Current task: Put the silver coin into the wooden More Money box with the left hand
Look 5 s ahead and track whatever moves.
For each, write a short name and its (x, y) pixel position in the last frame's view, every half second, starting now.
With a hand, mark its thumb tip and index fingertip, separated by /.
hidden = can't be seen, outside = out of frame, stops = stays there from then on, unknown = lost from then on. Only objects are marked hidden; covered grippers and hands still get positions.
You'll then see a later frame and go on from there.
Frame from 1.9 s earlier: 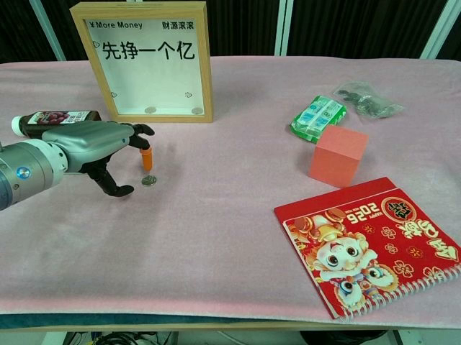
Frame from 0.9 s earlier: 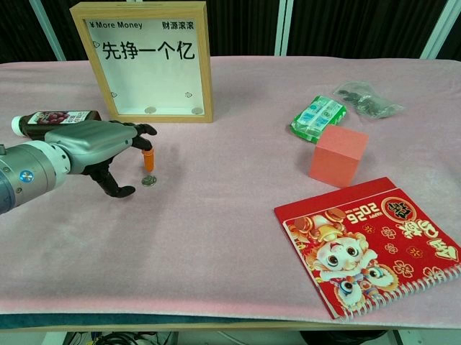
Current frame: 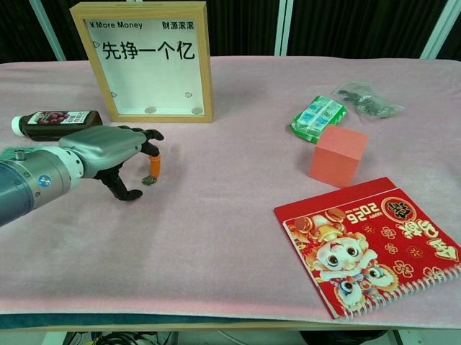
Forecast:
left robot hand: (141, 193)/(155, 178) (139, 193)/(153, 178) (141, 193)/(153, 180) (143, 190)/(153, 180) (144, 189)/(153, 180) (145, 186)/(152, 181) (145, 183)/(151, 181) (145, 180)/(153, 175) (146, 175)/(158, 165) (145, 173)/(153, 167) (144, 172)/(150, 169)

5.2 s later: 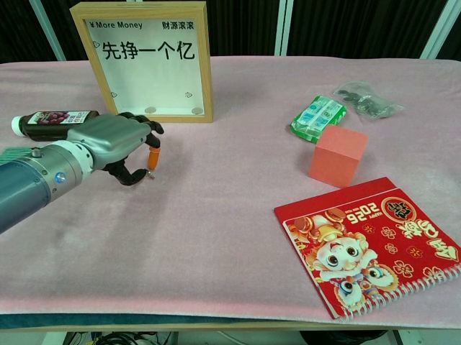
silver coin: (149, 174) (151, 173) (149, 173) (146, 156) (143, 130) (114, 50) hidden hidden hidden hidden (136, 1)
left robot hand: (146, 171)/(151, 169) (148, 171)/(152, 171) (147, 168)/(150, 169) (145, 150)/(148, 152) (141, 123)/(145, 125) (110, 43)/(116, 45) outside outside outside outside outside

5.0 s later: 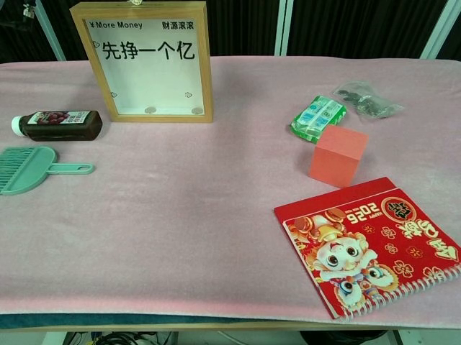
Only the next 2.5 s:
silver coin: (136, 1) (138, 8) (152, 48) (193, 110) stops

